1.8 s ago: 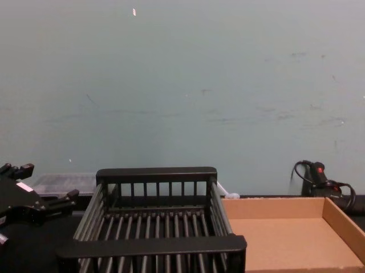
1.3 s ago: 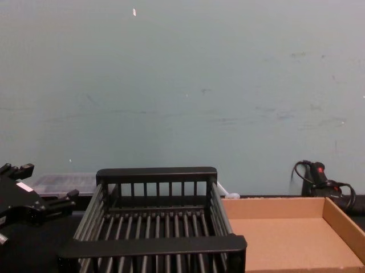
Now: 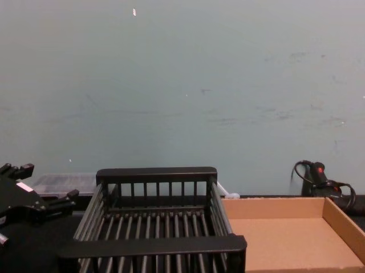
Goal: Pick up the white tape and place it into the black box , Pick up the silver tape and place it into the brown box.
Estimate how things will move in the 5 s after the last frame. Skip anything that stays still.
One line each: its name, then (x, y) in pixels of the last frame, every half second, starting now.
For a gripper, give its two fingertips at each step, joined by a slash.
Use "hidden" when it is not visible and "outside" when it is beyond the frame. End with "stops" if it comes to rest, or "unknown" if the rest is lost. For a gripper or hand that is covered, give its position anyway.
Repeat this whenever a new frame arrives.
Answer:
white tape roll: hidden hidden hidden hidden (364, 272) (351, 251) (337, 230) (298, 211) (261, 201) (230, 199) (208, 198)
right gripper: outside outside outside outside outside outside (348, 209)/(354, 205) (312, 193)/(317, 188) (274, 184)/(280, 180) (244, 181)/(250, 177) (222, 180)/(227, 176)

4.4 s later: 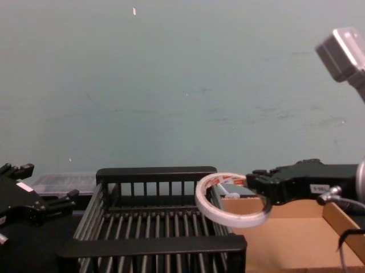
white tape roll: (233, 200) (209, 198) (195, 196) (188, 194) (187, 234) (186, 250) stops
right gripper: (248, 181)/(253, 177) (224, 180)/(229, 176) (209, 179)/(215, 175) (203, 177)/(208, 173) (200, 180)/(212, 170) (191, 183)/(219, 167) (187, 185)/(225, 164) (206, 178)/(246, 155) (233, 211)/(270, 190) (259, 251)/(294, 231) (268, 272)/(301, 267)

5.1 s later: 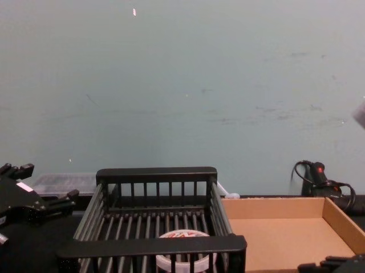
right gripper: (266, 272)/(300, 271) outside outside outside outside outside outside outside outside outside (289, 259)/(300, 252)

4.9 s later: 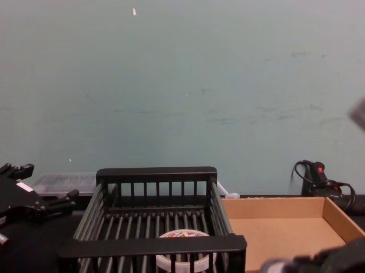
silver tape roll: (285, 272) (306, 222) (306, 214) (307, 215) (307, 250) stops
right gripper: (284, 271)/(296, 264) (307, 212)/(318, 205) (309, 205)/(318, 198) (309, 205)/(318, 198) (302, 208)/(324, 196) (294, 211)/(332, 192) (314, 198)/(354, 175) (327, 197)/(364, 172) (337, 204)/(364, 179) (344, 209)/(364, 185) (344, 209)/(364, 185)

